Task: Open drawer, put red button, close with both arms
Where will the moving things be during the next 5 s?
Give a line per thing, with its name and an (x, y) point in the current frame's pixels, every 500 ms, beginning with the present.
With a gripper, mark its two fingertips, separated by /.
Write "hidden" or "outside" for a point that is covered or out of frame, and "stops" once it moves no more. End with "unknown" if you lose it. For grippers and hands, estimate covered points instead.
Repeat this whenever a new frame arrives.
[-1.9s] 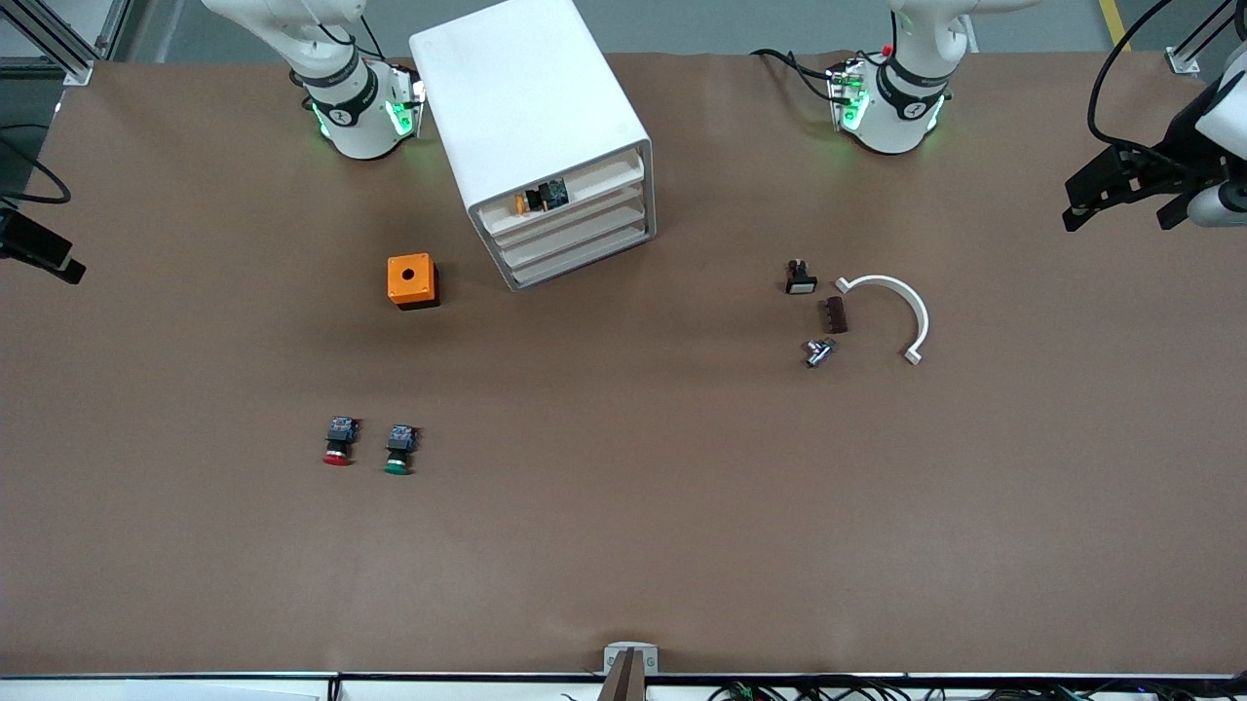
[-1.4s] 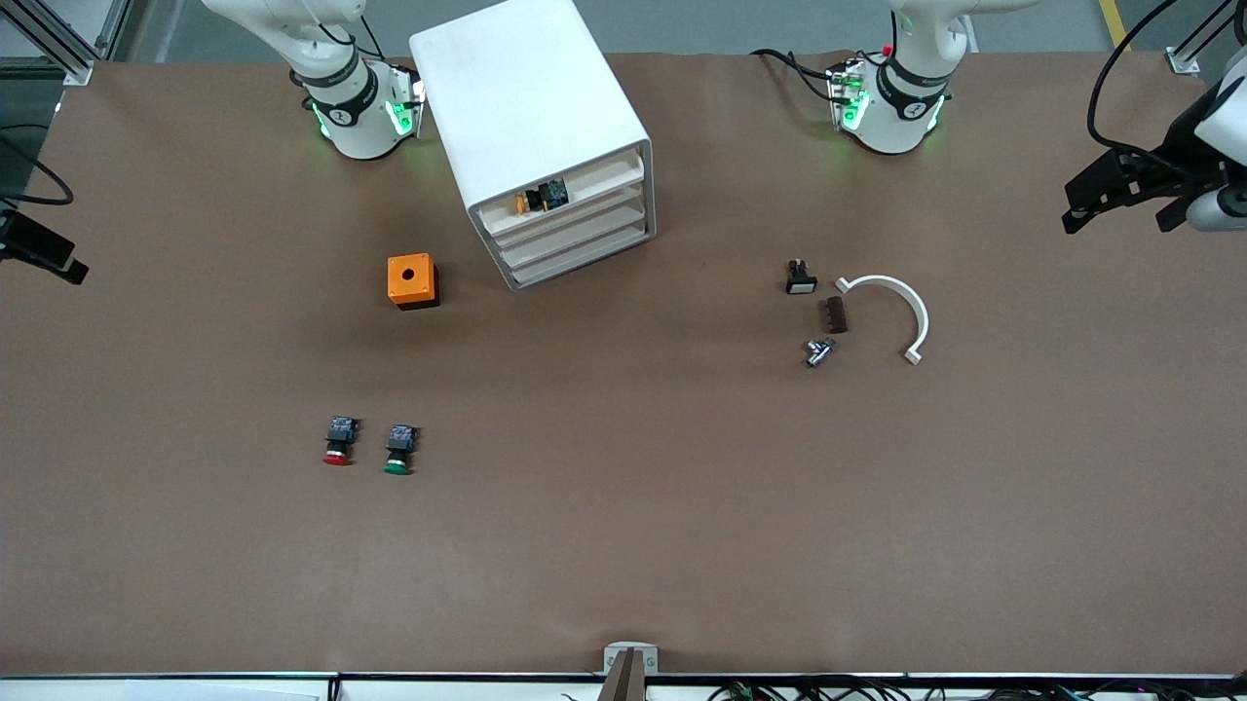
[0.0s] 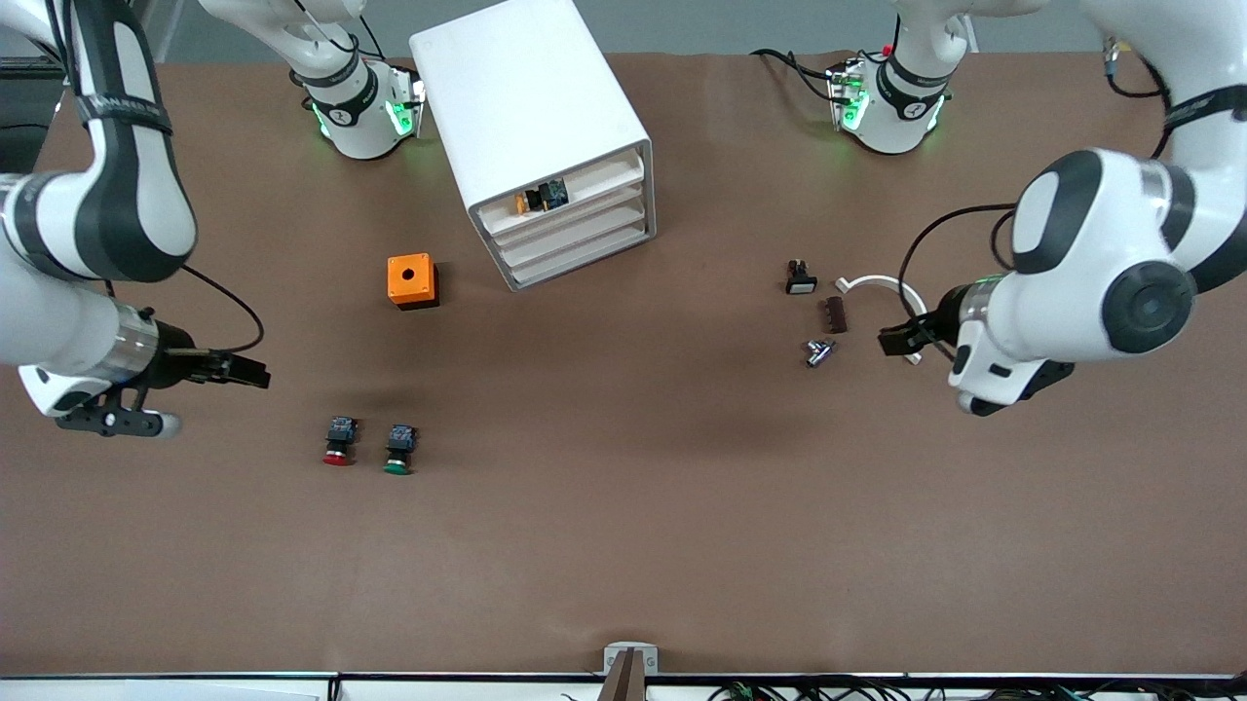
red push button: (339, 440) (339, 440) (339, 440) (339, 440) (339, 440) (332, 446) (324, 453) (302, 452) (301, 436) (345, 408) (417, 361)
white cabinet drawer: (548, 171) (548, 171) (548, 171) (548, 171) (548, 171) (548, 171) (548, 171) (567, 212) (582, 243) (586, 253) (586, 253)
robot's left gripper: (887, 335)/(944, 307) (782, 363)/(817, 317) (706, 329)/(718, 278) (656, 290)/(654, 243) (616, 257)/(606, 229) (595, 226)/(587, 204) (581, 202)/(578, 194) (604, 240)/(603, 236) (626, 285)/(626, 280) (659, 335)/(659, 300) (735, 368)/(735, 319)
robot's right gripper: (203, 375)/(262, 380) (269, 421)/(323, 428) (295, 431)/(345, 438) (307, 420)/(354, 427) (322, 419)/(356, 424) (329, 422)/(350, 426) (318, 430)/(340, 434) (292, 426)/(316, 429) (289, 409)/(313, 415) (349, 375)/(370, 390) (437, 327)/(453, 349)

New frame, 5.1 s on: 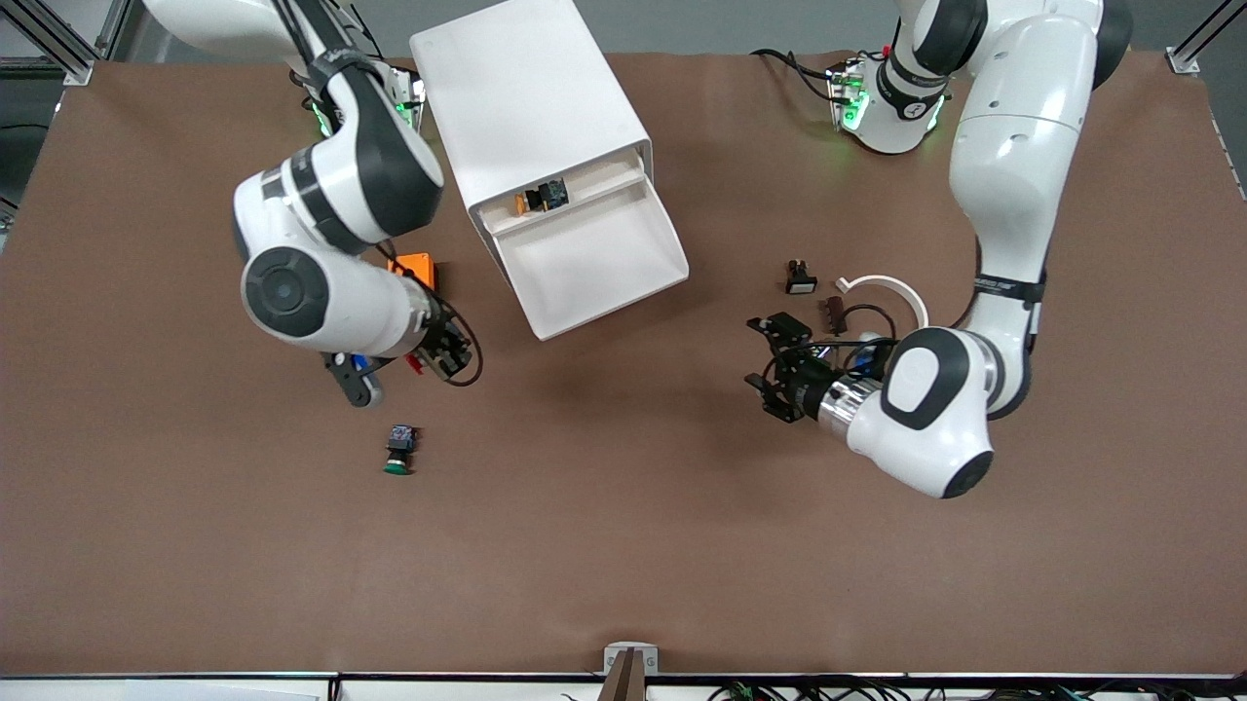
red push button: (429, 352) (526, 318) (575, 302) (599, 294) (600, 294) (600, 294) (600, 294) (600, 294) (600, 294) (583, 262) (564, 223)
white cabinet drawer: (586, 253) (586, 253) (586, 253) (586, 253) (586, 253) (586, 253) (586, 253) (586, 253) (586, 253) (571, 221) (552, 183)
robot's left gripper: (748, 374)/(750, 323) (784, 390)/(794, 333) (795, 408)/(819, 353) (806, 401)/(848, 360) (793, 406)/(844, 384) (780, 419)/(832, 403) (729, 410)/(781, 399) (685, 392)/(736, 377) (639, 359)/(689, 342) (591, 292)/(639, 270) (560, 241)/(606, 220)
robot's right gripper: (449, 319)/(464, 342) (548, 289)/(557, 314) (596, 286)/(602, 309) (618, 267)/(625, 296) (563, 276)/(579, 331) (373, 312)/(407, 365) (209, 314)/(260, 353) (113, 282)/(180, 301) (61, 261)/(135, 270) (57, 260)/(134, 269) (40, 247)/(120, 255)

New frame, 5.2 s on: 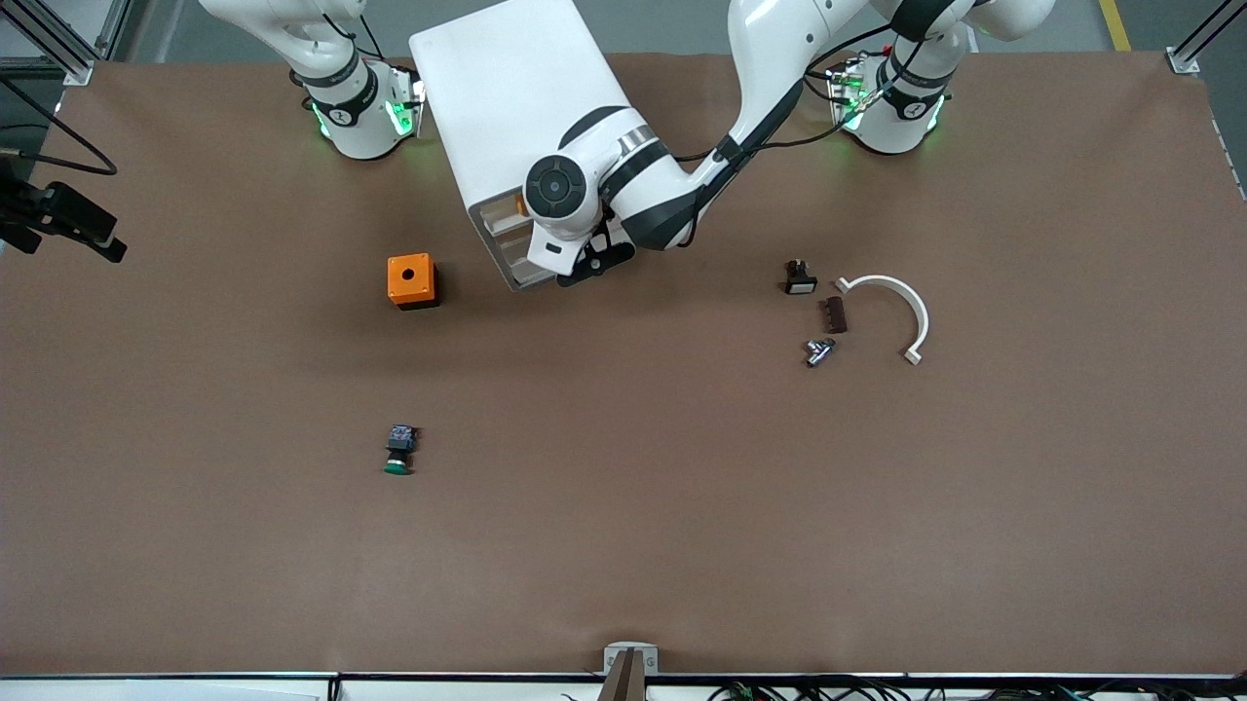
robot's left gripper: (556, 237)/(603, 215) (555, 233)/(602, 214) (554, 237)/(601, 219) (602, 308)/(652, 282) (708, 337)/(759, 298) (808, 328)/(858, 282) (925, 284)/(987, 245) (1038, 237)/(1114, 210) (1046, 227)/(1127, 207) (1046, 231)/(1129, 219) (1042, 233)/(1123, 221)

